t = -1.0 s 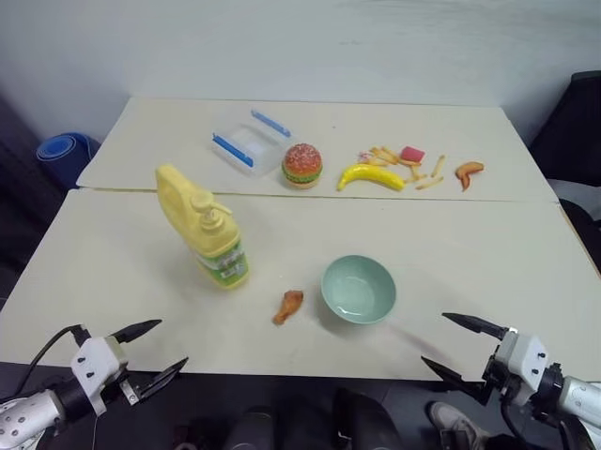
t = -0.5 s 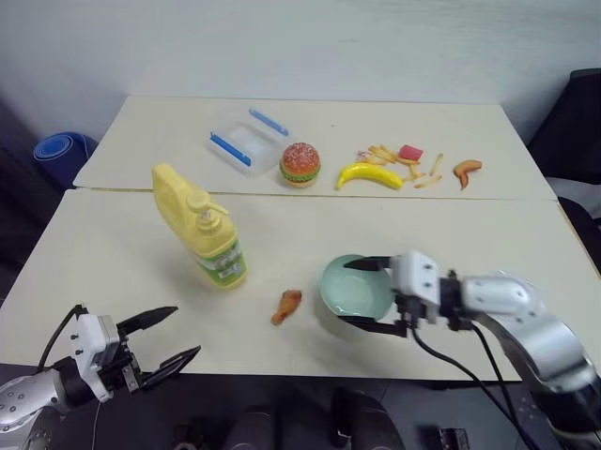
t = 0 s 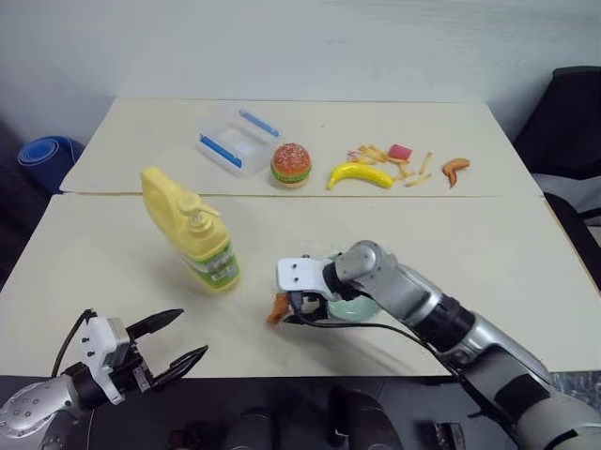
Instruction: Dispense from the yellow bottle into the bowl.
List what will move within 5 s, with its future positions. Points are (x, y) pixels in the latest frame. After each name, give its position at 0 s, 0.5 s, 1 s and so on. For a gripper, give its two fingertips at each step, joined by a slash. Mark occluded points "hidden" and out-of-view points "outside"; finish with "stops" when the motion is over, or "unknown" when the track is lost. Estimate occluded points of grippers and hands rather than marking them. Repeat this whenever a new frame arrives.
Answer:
toy chicken drumstick: (279, 307) (269, 315) (366, 300) (462, 285) (477, 295) (475, 294) hidden hidden hidden hidden hidden
green bowl: (348, 290) (339, 292) (337, 291) (334, 290) (346, 292) (343, 280) (315, 261) (277, 241) (250, 237) (246, 229) (303, 250)
left gripper: (184, 310)/(208, 346) (183, 307)/(208, 343) (207, 301)/(228, 342) (230, 295)/(247, 340) (217, 295)/(236, 338) (208, 288)/(231, 328) (205, 243)/(222, 270) (209, 193)/(216, 203) (211, 168)/(215, 172) (214, 182)/(218, 186) (189, 197)/(193, 202)
right gripper: (285, 292)/(283, 321) (273, 304)/(273, 323) (369, 288)/(361, 308) (464, 272)/(449, 293) (371, 292)/(368, 339) (331, 297)/(329, 316) (309, 290)/(309, 301) (284, 276)/(285, 288) (262, 272)/(262, 285) (255, 261)/(255, 276) (306, 278)/(303, 291)

